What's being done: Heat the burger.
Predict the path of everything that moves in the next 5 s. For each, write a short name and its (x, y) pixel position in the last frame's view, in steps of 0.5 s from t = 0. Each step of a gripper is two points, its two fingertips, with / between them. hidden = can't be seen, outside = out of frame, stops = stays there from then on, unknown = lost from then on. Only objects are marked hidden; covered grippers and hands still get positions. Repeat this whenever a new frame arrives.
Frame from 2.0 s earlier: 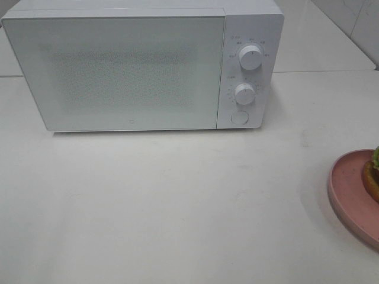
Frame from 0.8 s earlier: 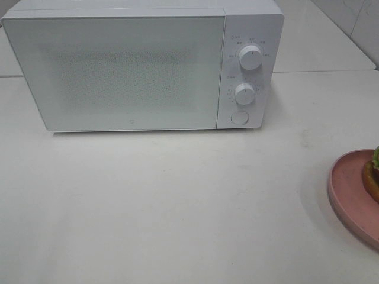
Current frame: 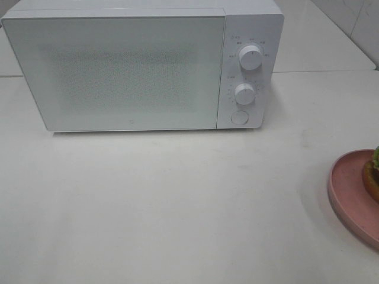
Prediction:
black robot gripper: outside outside outside outside (280, 95)/(332, 98) (261, 114)/(314, 116) (243, 133)/(296, 135) (251, 125)/(285, 149) (264, 127)/(280, 153) (271, 135)/(274, 149) (257, 133)/(259, 142)

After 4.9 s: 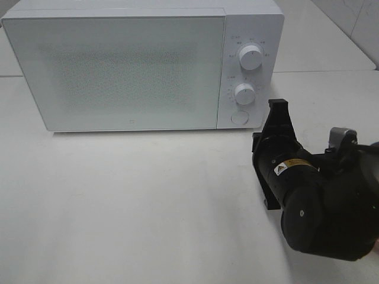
white microwave door: (121, 74) (121, 74) (121, 74) (121, 74) (121, 74) (112, 87) (101, 102) (90, 118) (72, 127) stops
black robot gripper: (259, 134)/(261, 144) (250, 128)/(252, 135) (239, 118)/(240, 124) (240, 117)/(241, 122) (238, 115)/(240, 120) (238, 114)/(239, 119) (237, 113)/(239, 118) (236, 112)/(238, 117) (238, 113)/(240, 118) (240, 117)/(242, 122) (244, 120)/(246, 126)

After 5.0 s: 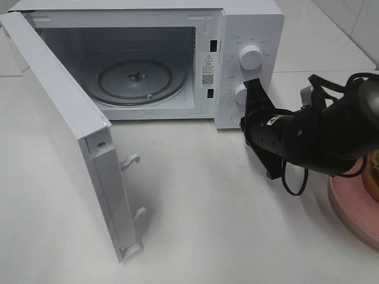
pink plate: (377, 200) (377, 200) (377, 200) (377, 200) (377, 200) (377, 200) (377, 200) (377, 200) (378, 199) (378, 193) (378, 187)
black robot gripper: (244, 120)/(246, 126) (236, 121)/(231, 139) (252, 145)/(249, 172) (314, 163)/(295, 202) (343, 169)/(320, 204) (346, 173)/(323, 205) (344, 181)/(321, 209) (342, 187)/(321, 211) (341, 195)/(331, 208) (354, 195)/(348, 207) (363, 196)/(358, 208)

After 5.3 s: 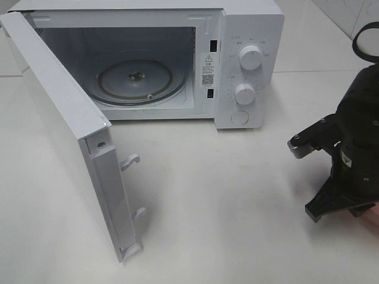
pink plate: (378, 186) (378, 178) (377, 171) (365, 169) (330, 161) (292, 152) (258, 144) (236, 144) (241, 151) (239, 144) (235, 137)
burger with lettuce: hidden hidden (377, 133) (360, 135) (320, 126) (274, 120) (229, 120) (205, 124) (208, 135) (208, 129) (205, 122)
black robot gripper: (362, 198)/(357, 211) (361, 194)/(356, 206) (359, 189)/(354, 201) (351, 192)/(348, 204) (330, 189)/(329, 201) (307, 182)/(309, 194) (287, 175)/(291, 186) (274, 172)/(278, 182) (283, 173)/(288, 183) (286, 160)/(292, 170) (283, 150)/(289, 160)

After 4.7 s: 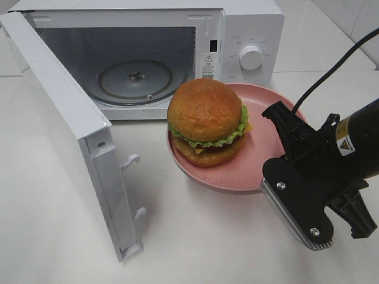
pink plate: (237, 137) (233, 136) (208, 125) (185, 117) (164, 108) (146, 97) (139, 87) (138, 81) (133, 75) stops
burger with lettuce: (207, 122) (204, 122) (181, 112) (158, 106) (137, 98) (120, 88) (116, 75) (114, 69) (110, 63) (111, 60) (114, 61)
black robot gripper: (286, 151)/(292, 162) (281, 150)/(287, 160) (249, 137)/(255, 146) (221, 127)/(226, 136) (197, 115)/(202, 123) (175, 102)/(180, 110) (163, 92)/(167, 99) (156, 85)/(160, 92) (149, 80)/(152, 87) (145, 76)/(149, 87) (147, 68)/(153, 99)

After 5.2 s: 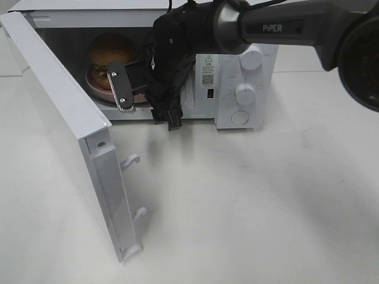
black robot gripper: (148, 64)/(156, 105) (166, 64)/(175, 125) (197, 68)/(201, 141) (238, 78)/(235, 165) (281, 101)/(265, 189) (329, 118)/(289, 192) outside outside outside outside outside

